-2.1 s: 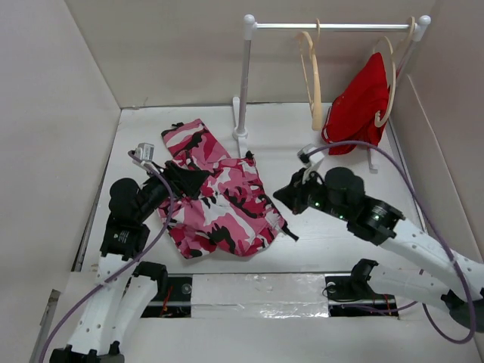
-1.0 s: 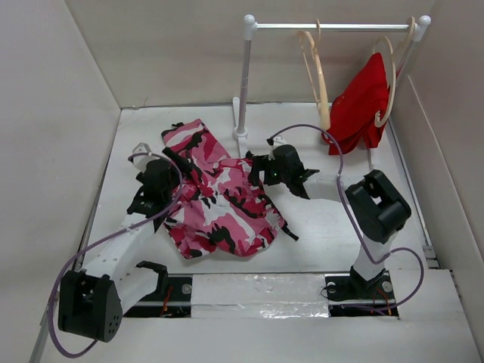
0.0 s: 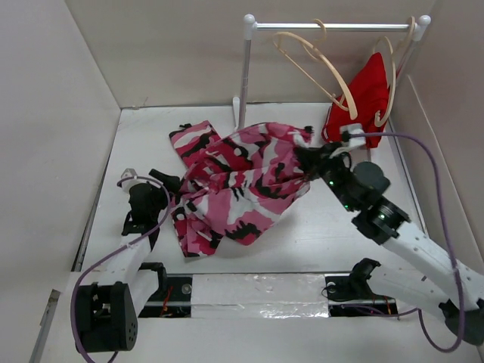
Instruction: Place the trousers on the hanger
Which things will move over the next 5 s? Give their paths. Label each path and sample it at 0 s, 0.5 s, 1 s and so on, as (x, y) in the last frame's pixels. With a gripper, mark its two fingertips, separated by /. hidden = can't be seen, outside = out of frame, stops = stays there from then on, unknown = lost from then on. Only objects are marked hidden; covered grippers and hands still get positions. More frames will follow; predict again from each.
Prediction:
pink camouflage trousers: (236, 183) (265, 194) (275, 194) (277, 194) (279, 199) (280, 205) (278, 207) (277, 206) (277, 206) (275, 192) (271, 167)
empty wooden hanger: (319, 70) (313, 74) (311, 74) (309, 74) (307, 74) (306, 73) stops
robot's left gripper: (162, 196)/(177, 178) (181, 208)/(197, 194) (195, 200)/(212, 186) (203, 174)/(205, 172) (172, 187)/(176, 182) (197, 195)/(200, 194) (217, 183)/(224, 182) (232, 213)/(251, 216) (226, 249)/(236, 250) (196, 164)/(199, 163) (146, 90)/(150, 88)
robot's right gripper: (296, 146)/(296, 146) (332, 160)/(332, 160) (355, 159)/(355, 159) (358, 162)/(358, 162) (385, 163)/(385, 163) (369, 156)/(369, 156) (363, 140)/(363, 140) (371, 139)/(371, 139) (372, 141)/(372, 141) (369, 145)/(369, 145) (400, 155)/(400, 155)

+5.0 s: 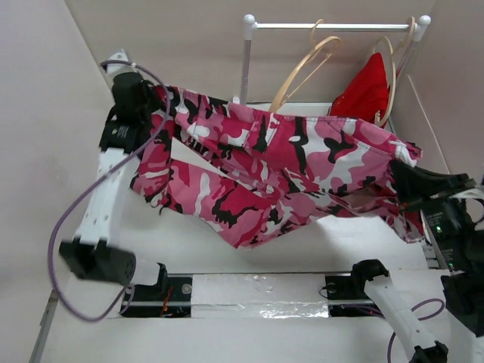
pink camouflage trousers: (271, 165) (268, 199) (262, 201) (262, 201) (261, 200) (259, 197) (263, 191) (268, 193) stops
robot's left gripper: (149, 93)/(153, 92) (197, 108)/(214, 106) (170, 175)/(187, 164) (171, 183)/(184, 172) (166, 138)/(168, 136) (139, 137)/(155, 119) (167, 191)/(184, 173) (165, 190)/(180, 170) (152, 208)/(165, 186) (157, 203)/(167, 182) (160, 198)/(168, 181)
robot's right gripper: (396, 155)/(396, 155) (360, 158)/(360, 158) (366, 158)/(366, 158) (357, 161)/(357, 161) (359, 161)/(359, 161) (366, 160)/(366, 160) (398, 167)/(398, 167) (392, 172)/(400, 187) (369, 165)/(372, 167) (261, 228)/(272, 218) (238, 253)/(248, 240)

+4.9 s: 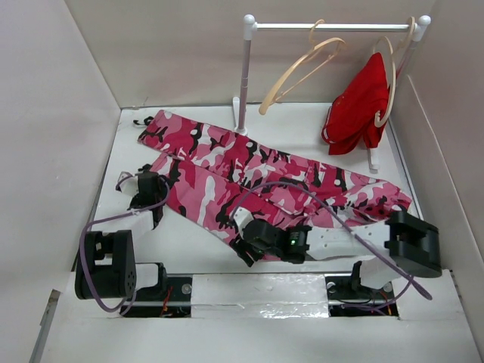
pink camouflage trousers: (271, 194) (271, 192) (262, 194) (262, 200) (257, 193) stops
robot's left gripper: (159, 199)/(168, 181) (165, 197)/(166, 195) (124, 171)/(125, 169) (141, 186)/(142, 184) (154, 145)/(156, 143) (145, 140)/(159, 128) (148, 177)/(161, 160) (164, 180)/(175, 165) (173, 169)/(175, 167) (132, 155)/(133, 152) (142, 168)/(144, 166)
robot's right gripper: (239, 252)/(249, 239) (238, 240)/(238, 240) (238, 231)/(238, 231) (248, 188)/(248, 188) (247, 166)/(247, 166) (257, 172)/(257, 172) (256, 172)/(256, 172) (254, 174)/(254, 174) (254, 179)/(254, 179) stops

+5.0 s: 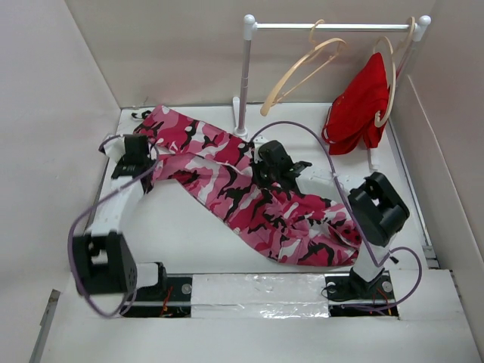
pink camouflage trousers: (256, 194) (256, 191) (256, 190) (256, 190) (256, 190) (256, 190) (256, 190) (256, 190) (256, 190) (257, 189) (265, 185)
robot's left gripper: (142, 168)/(144, 166) (140, 138)/(143, 134) (154, 146)/(168, 129) (253, 206)/(258, 205) (300, 240)/(324, 254) (302, 246)/(309, 250) (290, 247)/(293, 248) (292, 254)/(298, 257) (305, 253)/(318, 263) (299, 251)/(312, 260) (293, 253)/(311, 264)
robot's right gripper: (253, 180)/(253, 180) (246, 170)/(246, 170) (244, 165)/(258, 160) (356, 166)/(360, 169) (387, 188)/(399, 209) (379, 197)/(388, 216) (368, 195)/(368, 195) (379, 151)/(383, 156) (383, 199)/(393, 221) (373, 198)/(373, 198) (375, 157)/(375, 157)

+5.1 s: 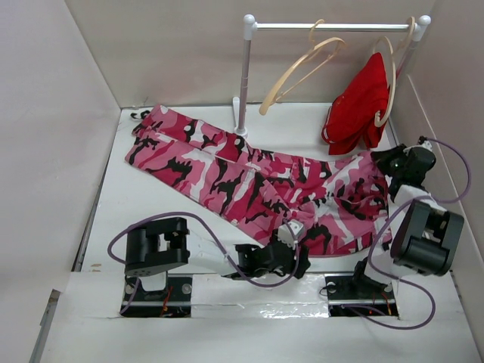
pink camouflage trousers: (266, 185) (268, 181) (268, 181) (268, 181) (266, 183) (259, 191) (256, 196) (256, 196) (255, 196) (251, 198) (248, 199)
robot's left gripper: (292, 252)/(310, 264) (252, 208)/(275, 207) (167, 181)/(178, 161) (146, 184)/(156, 165) (140, 174)/(141, 172) (111, 205)/(113, 198) (126, 182)/(134, 165) (139, 174)/(150, 160) (138, 165)/(140, 163) (130, 173)/(132, 171) (133, 172)/(144, 159)
robot's right gripper: (375, 153)/(375, 153) (377, 134)/(389, 152) (302, 178)/(302, 178) (221, 199)/(237, 192) (225, 201)/(225, 201) (215, 231)/(216, 231) (223, 232)/(234, 219) (260, 210)/(261, 209) (265, 209)/(267, 208) (277, 202)/(278, 201) (326, 174)/(329, 175)

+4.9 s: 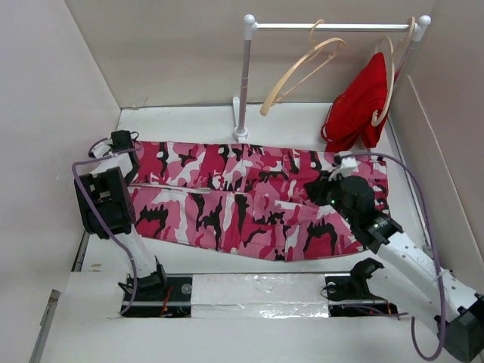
pink camouflage trousers: (248, 199) (248, 199) (248, 199) (248, 199) (248, 199) (253, 196) (257, 195) stops
robot's left gripper: (125, 184)/(131, 175) (218, 144)/(228, 140) (265, 200)/(269, 201) (266, 205)/(270, 207) (266, 206)/(271, 208) (262, 205)/(267, 207) (230, 189)/(246, 189) (192, 211)/(201, 204) (187, 210)/(193, 203) (179, 196)/(188, 185) (123, 218)/(124, 211)
robot's right gripper: (305, 183)/(308, 183) (360, 180)/(373, 191) (369, 171)/(380, 188) (384, 162)/(394, 177) (377, 165)/(381, 169) (392, 153)/(392, 153) (376, 144)/(386, 156) (270, 213)/(270, 213) (249, 226)/(249, 226) (247, 222)/(250, 220) (254, 205)/(254, 205)

